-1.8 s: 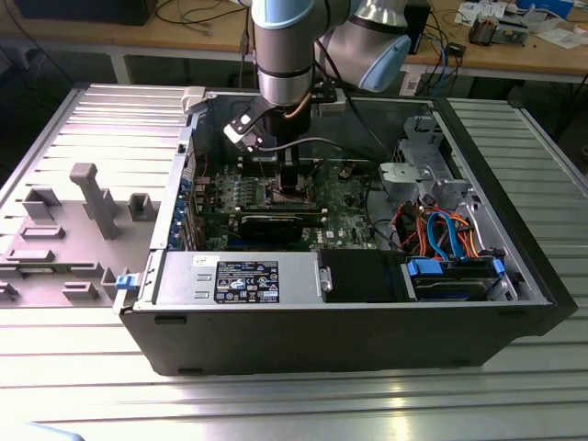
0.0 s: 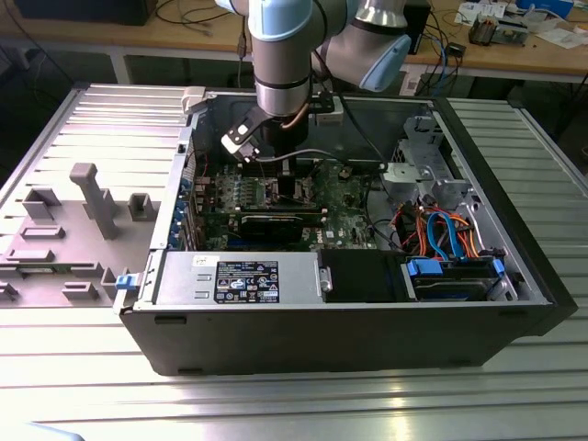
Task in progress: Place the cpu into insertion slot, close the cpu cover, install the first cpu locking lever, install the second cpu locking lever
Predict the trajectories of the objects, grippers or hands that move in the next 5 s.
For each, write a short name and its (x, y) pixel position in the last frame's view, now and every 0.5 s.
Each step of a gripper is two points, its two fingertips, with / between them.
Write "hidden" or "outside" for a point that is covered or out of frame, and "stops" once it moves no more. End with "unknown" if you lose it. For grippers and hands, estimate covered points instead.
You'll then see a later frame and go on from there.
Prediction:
gripper: (287, 202)/(286, 184) (287, 202)/(286, 185) (287, 203)/(286, 183) (287, 202)/(286, 182) (287, 202)/(286, 182) (288, 200)/(287, 180) (289, 192)/(288, 180) (290, 187)/(290, 185) (286, 186)/(286, 186) (286, 182)/(286, 182) (287, 177)/(287, 176)

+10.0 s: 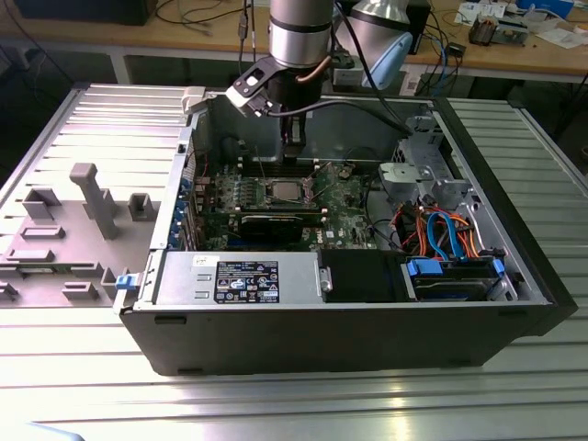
gripper: (289, 165)/(289, 165) (289, 165)/(289, 165) (291, 165)/(291, 165) (293, 165)/(293, 165) (296, 166)/(296, 165) (300, 166)/(300, 165) (303, 166)/(303, 165) (306, 166)/(306, 165) (308, 166)/(308, 165) stops

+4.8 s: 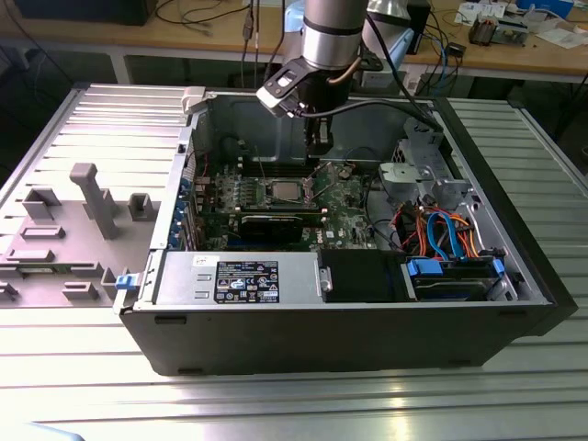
gripper: (311, 166)/(311, 166) (312, 166)/(312, 166) (314, 166)/(314, 166) (317, 166)/(317, 166) (319, 166)/(319, 166) (322, 166)/(322, 166) (325, 166)/(325, 166) (329, 166)/(328, 166) (332, 166)/(332, 166) (335, 167)/(335, 166) (339, 167)/(339, 166)

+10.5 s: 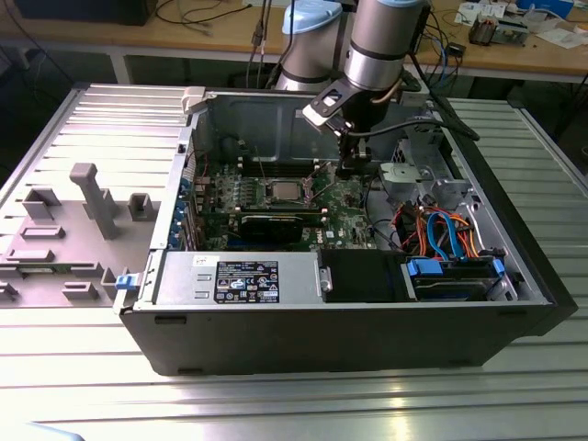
gripper: (343, 176)/(343, 176) (341, 176)/(341, 175) (340, 176)/(340, 175) (338, 176)/(338, 175) (337, 176)/(337, 175) (335, 176)/(335, 175) (332, 176)/(332, 175) (326, 175)/(326, 175) stops

